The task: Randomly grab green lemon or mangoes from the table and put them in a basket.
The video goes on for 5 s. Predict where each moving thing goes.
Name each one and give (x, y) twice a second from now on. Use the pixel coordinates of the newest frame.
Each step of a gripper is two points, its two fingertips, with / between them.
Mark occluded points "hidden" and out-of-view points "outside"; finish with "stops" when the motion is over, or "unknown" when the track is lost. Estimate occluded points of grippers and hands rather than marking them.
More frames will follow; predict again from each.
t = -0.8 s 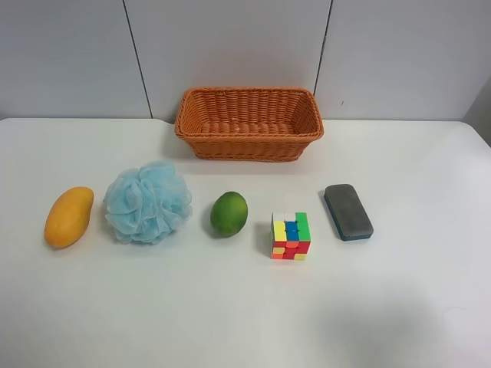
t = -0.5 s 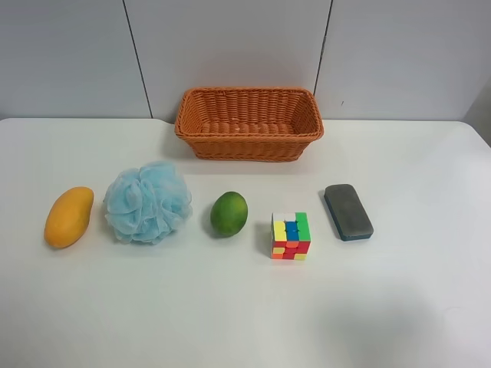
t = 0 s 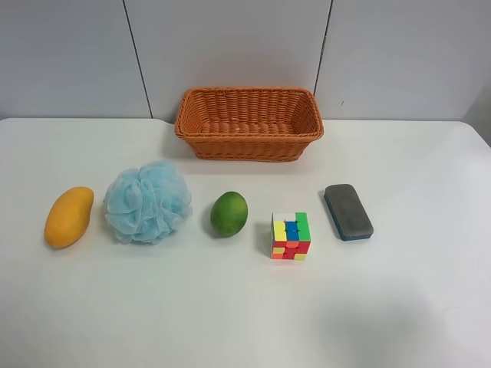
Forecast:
black robot gripper: outside outside outside outside (214, 219)/(248, 203) (221, 230)/(252, 210) (222, 234)/(249, 211) stops

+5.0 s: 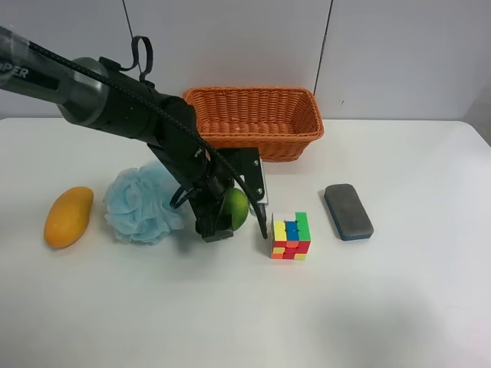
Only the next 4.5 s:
green lemon: (231, 209) (256, 75) (249, 81) (242, 103) (217, 123) (208, 126) stops
black robot gripper: (222, 234)/(245, 201) (249, 111)/(273, 76) (242, 113)/(265, 84) (239, 129)/(260, 103) (247, 123)/(274, 100) (239, 88)/(269, 48) (124, 33)/(144, 8) outside outside outside

